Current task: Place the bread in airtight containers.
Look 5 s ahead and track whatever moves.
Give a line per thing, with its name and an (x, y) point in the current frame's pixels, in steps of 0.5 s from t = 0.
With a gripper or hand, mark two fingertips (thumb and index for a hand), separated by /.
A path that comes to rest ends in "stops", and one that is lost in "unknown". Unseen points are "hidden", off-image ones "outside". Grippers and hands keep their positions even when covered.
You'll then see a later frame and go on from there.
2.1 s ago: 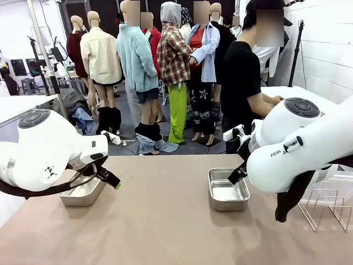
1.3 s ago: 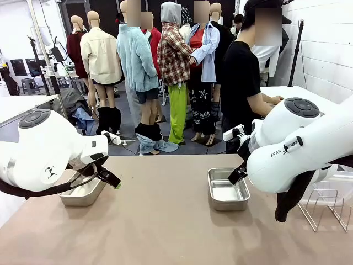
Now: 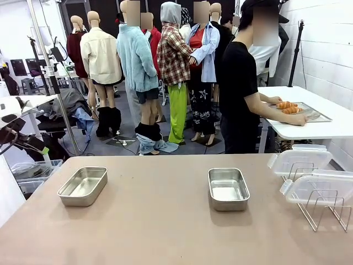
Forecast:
golden croissant: (292, 110) (281, 108) (268, 106) (250, 106) (210, 115) (180, 120) (174, 129) (169, 135) (165, 138) (163, 139) (169, 137)
golden croissant: (286, 105) (276, 103) (274, 102) (264, 104) (229, 113) (202, 121) (200, 130) (197, 135) (194, 138) (192, 139) (198, 137)
metal baking tray: (297, 113) (285, 110) (275, 109) (258, 110) (217, 118) (185, 124) (179, 133) (174, 140) (170, 142) (169, 143) (176, 141)
metal tongs: (306, 116) (293, 115) (271, 112) (243, 111) (195, 117) (161, 119) (154, 127) (147, 132) (143, 135) (142, 137) (149, 135)
hand on the left: (304, 116)/(307, 121) (290, 115)/(291, 120) (263, 113)/(259, 118) (232, 112)/(225, 117) (184, 116)/(178, 120) (153, 120)/(147, 120) (144, 127)/(139, 128) (136, 135)/(130, 134) (130, 139)/(124, 138) (128, 141)/(122, 140) (134, 139)/(128, 138)
hand on the right: (282, 100)/(279, 103) (273, 98)/(270, 102) (278, 99)/(279, 100) (275, 102)/(279, 101) (243, 113)/(248, 114) (218, 122)/(224, 125) (217, 133)/(224, 135) (215, 138)/(223, 140) (213, 140)/(220, 142) (211, 140)/(218, 142) (215, 139)/(224, 140)

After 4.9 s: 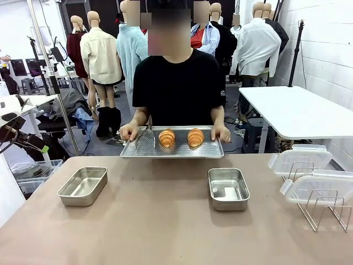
golden croissant: (167, 138) (180, 135) (184, 132) (183, 132) (182, 132) stops
golden croissant: (196, 137) (208, 135) (212, 133) (211, 132) stops
metal baking tray: (173, 142) (187, 139) stops
metal tongs: (146, 136) (161, 133) (165, 131) (164, 130) stops
hand on the left: (131, 140)/(125, 139) (145, 137)/(140, 136) (150, 134)/(144, 133) (149, 132)/(143, 132) (148, 133)/(142, 132) (146, 133)/(141, 132) (147, 134)/(141, 132) (147, 134)/(142, 133) (148, 134)/(143, 135) (156, 131)/(169, 124) (156, 130)/(168, 128)
hand on the right: (213, 139)/(221, 141) (224, 136)/(233, 137) (230, 134)/(237, 135) stops
robot's left gripper: (46, 151)/(25, 145) (77, 140)/(57, 133) (71, 153)/(49, 146) (70, 170)/(48, 165) (73, 170)/(51, 165) (81, 177)/(61, 174) (86, 178)/(67, 176) (86, 181)/(67, 179) (82, 183)/(71, 182) (77, 182)/(76, 182) (77, 182)/(76, 182)
robot's right gripper: outside (335, 75)/(304, 81) (272, 124)/(247, 130) (277, 151)/(250, 156) (274, 152)/(248, 157) (256, 180)/(232, 183) (250, 185)/(227, 188) (250, 188)/(229, 190) (243, 190)/(234, 191) (239, 191)/(238, 191) (239, 190)/(238, 190)

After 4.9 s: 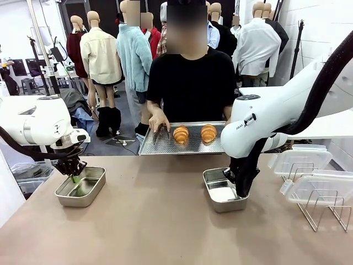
rectangular steel container: (81, 187) (81, 187) (87, 178) (81, 163) (84, 155) stops
rectangular steel container: (226, 190) (226, 190) (226, 190) (239, 159) (255, 138) stops
golden croissant: (181, 134) (182, 134) (181, 135) (181, 135) (182, 136) (184, 139) (177, 139) (136, 132) (96, 125) (91, 139) (86, 153)
metal tongs: (161, 132) (163, 126) (154, 111) (155, 113) (160, 118) (169, 125) (170, 129) (136, 123) (101, 116) (128, 123) (155, 130)
hand on the left: (156, 131)/(168, 130) (158, 125)/(169, 120) (152, 117)/(161, 117) (153, 119)/(162, 119) (155, 123)/(163, 118) (161, 126)/(169, 121) (159, 127)/(168, 123) (130, 119)/(139, 120) (101, 111)/(110, 117) (123, 120)/(133, 121) (145, 130)/(155, 126)
hand on the right: (228, 133)/(234, 135) (229, 134)/(236, 136) (228, 134)/(235, 136) (228, 135)/(234, 136) (229, 136)/(236, 137) (230, 137)/(236, 137) (230, 137)/(236, 137) (230, 137)/(235, 137) (229, 136)/(234, 137) (227, 138)/(232, 138) (224, 139)/(229, 139)
robot's left gripper: (77, 182)/(76, 182) (77, 182)/(76, 182) (83, 173)/(83, 173) (77, 159)/(77, 159) (79, 153)/(78, 153) stops
robot's right gripper: (239, 190)/(238, 190) (239, 190)/(238, 190) (239, 190)/(238, 190) (252, 164)/(251, 164) (271, 143)/(270, 143) stops

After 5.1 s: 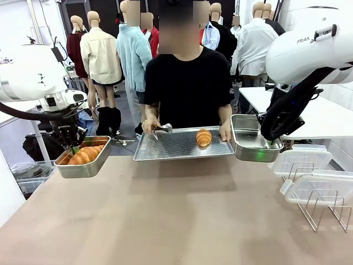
rectangular steel container: (83, 157) (83, 157) (83, 157) (86, 163) (90, 173) (94, 182) (97, 187) (99, 187) stops
golden croissant: (85, 156) (85, 156) (85, 156) (88, 162) (91, 172) (95, 182) (98, 186) (101, 186) stops
golden croissant: (204, 137) (200, 138) (196, 138) (198, 138) (204, 136) (211, 135) (216, 134) (219, 134) (221, 134) (219, 134) (216, 133)
metal baking tray: (184, 144) (180, 144) (175, 144) (178, 144) (184, 142) (190, 140) (195, 139) (199, 138) (202, 138) (200, 138) (196, 138)
metal tongs: (160, 131) (157, 133) (154, 135) (158, 136) (166, 135) (173, 133) (179, 133) (183, 132) (186, 132) (183, 132) (180, 132)
hand on the left: (149, 131)/(160, 126) (147, 134)/(157, 128) (144, 137)/(154, 131) (148, 137)/(158, 130) (156, 135)/(165, 129) (164, 133)/(173, 127) (170, 132)/(179, 126) (174, 131)/(183, 125) (176, 131)/(185, 125) (173, 132)/(183, 126) (170, 132)/(180, 126)
hand on the right: (224, 140)/(229, 140) (220, 140)/(225, 140) (216, 140)/(221, 140) (219, 139)/(224, 140) (226, 138)/(231, 138) (233, 136)/(239, 137) (238, 135)/(244, 137) (242, 134)/(248, 136) (244, 135)/(250, 136) (241, 134)/(247, 136) (238, 134)/(244, 135)
robot's left gripper: (78, 154)/(77, 154) (78, 154)/(77, 154) (78, 154)/(77, 154) (78, 154)/(77, 154) (80, 159)/(79, 159) (87, 177)/(86, 177) (92, 187)/(92, 187) (94, 185)/(93, 185) (97, 180)/(90, 180) (95, 167)/(78, 167) (63, 149)/(42, 150)

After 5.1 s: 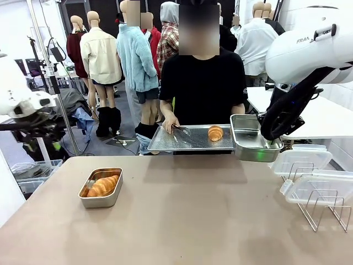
golden croissant: (216, 133) (216, 133) (216, 133) (218, 133) (225, 121) (234, 101) (247, 132) (253, 139) stops
metal baking tray: (196, 138) (196, 138) (196, 138) (197, 139) (198, 140) (200, 140) (201, 141) (197, 141) (190, 142) (182, 143) (181, 143)
metal tongs: (180, 132) (187, 130) (194, 127) (200, 127) (205, 116) (211, 98) (220, 102) (199, 114) (185, 128) (178, 132) (178, 132)
hand on the left: (170, 132)/(179, 126) (177, 131)/(186, 123) (185, 130)/(192, 121) (190, 129)/(195, 121) (194, 120)/(198, 113) (198, 106)/(201, 97) (202, 106)/(209, 97) (182, 120)/(188, 115) (170, 134)/(175, 129) (166, 137)/(170, 129) (166, 136)/(171, 129)
hand on the right: (237, 134)/(243, 135) (237, 134)/(243, 135) (237, 134)/(243, 135) (237, 134)/(243, 136) (238, 135)/(244, 136) (238, 135)/(244, 137) (239, 135)/(245, 137) (236, 136)/(242, 138) (229, 138)/(235, 139) (221, 140)/(227, 140) (220, 140)/(226, 140)
robot's left gripper: (55, 148)/(32, 149) (36, 149)/(13, 150) stops

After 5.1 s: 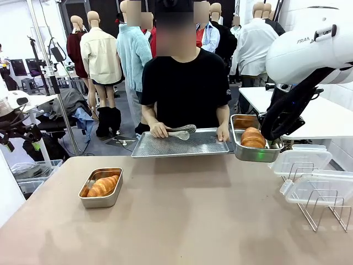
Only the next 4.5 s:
rectangular steel container: (255, 138) (248, 153) (240, 168) (234, 178) (233, 182) stops
golden croissant: (253, 139) (246, 154) (239, 169) (234, 180) (232, 183) (229, 183) (226, 183) (230, 184) stops
metal baking tray: (180, 143) (181, 142) (182, 142) (183, 141) (182, 141) (181, 141) (179, 140) (181, 140) (190, 139) (214, 131)
metal tongs: (178, 131) (180, 132) (182, 134) (182, 135) (181, 135) (180, 135) (179, 135) (180, 134) (186, 134) (206, 127)
hand on the left: (167, 136)/(171, 129) (168, 136)/(173, 129) (169, 136)/(174, 129) (169, 137)/(176, 130) (160, 136)/(162, 133) (145, 136)/(140, 138) (141, 137)/(137, 139) (143, 137)/(138, 139) (153, 139)/(148, 140) (181, 133)/(177, 137)
hand on the right: (220, 140)/(226, 140) (221, 140)/(227, 139) (222, 139)/(228, 139) (222, 138)/(228, 139) (221, 138)/(227, 139) (220, 139)/(226, 139) (219, 138)/(224, 138) (220, 137)/(225, 138) (225, 133)/(230, 134) (238, 122)/(243, 123)
robot's right gripper: (272, 143)/(270, 143) (265, 160)/(264, 160) (253, 177)/(252, 177) (248, 181)/(247, 181) (247, 183)/(245, 183) (252, 183)/(237, 183) (258, 178)/(235, 178) (267, 156)/(242, 158) (310, 126)/(282, 132) (340, 133)/(316, 142)

